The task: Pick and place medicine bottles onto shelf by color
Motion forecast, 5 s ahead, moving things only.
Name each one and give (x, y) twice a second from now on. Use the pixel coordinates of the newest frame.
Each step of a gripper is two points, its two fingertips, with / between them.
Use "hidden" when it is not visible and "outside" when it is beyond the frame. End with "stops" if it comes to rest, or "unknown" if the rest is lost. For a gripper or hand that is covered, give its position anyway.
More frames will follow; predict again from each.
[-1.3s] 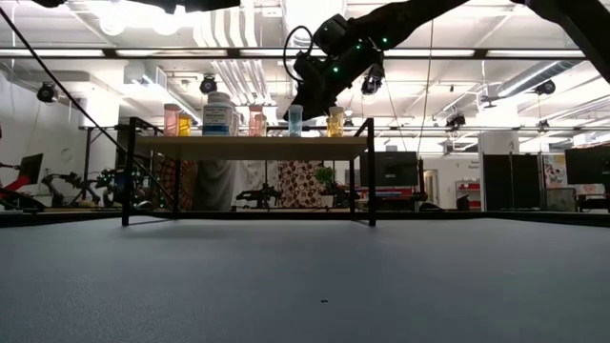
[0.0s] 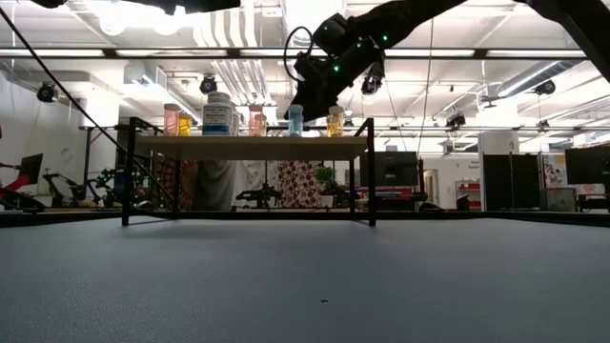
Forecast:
robot's left gripper: (233, 2)/(237, 2) (233, 3)/(237, 3) outside outside (149, 9)/(145, 6) (129, 23)/(129, 23) (126, 53)/(126, 53) (126, 66)/(125, 66) (127, 73)/(126, 73) (127, 80)/(127, 80) (127, 90)/(127, 90)
robot's right gripper: (282, 113)/(287, 118) (295, 93)/(297, 96) (317, 23)/(317, 23) (400, 9)/(400, 9) (428, 32)/(428, 32) (459, 48)/(459, 48) (483, 45)/(483, 45) (484, 47)/(484, 47) (480, 58)/(480, 58) stops

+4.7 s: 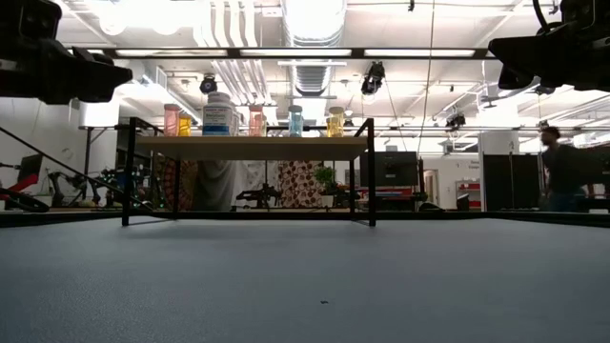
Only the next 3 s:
robot's left gripper: (127, 84)/(127, 84) (127, 94)/(127, 94) (127, 102)/(127, 102) (127, 108)/(127, 108) stops

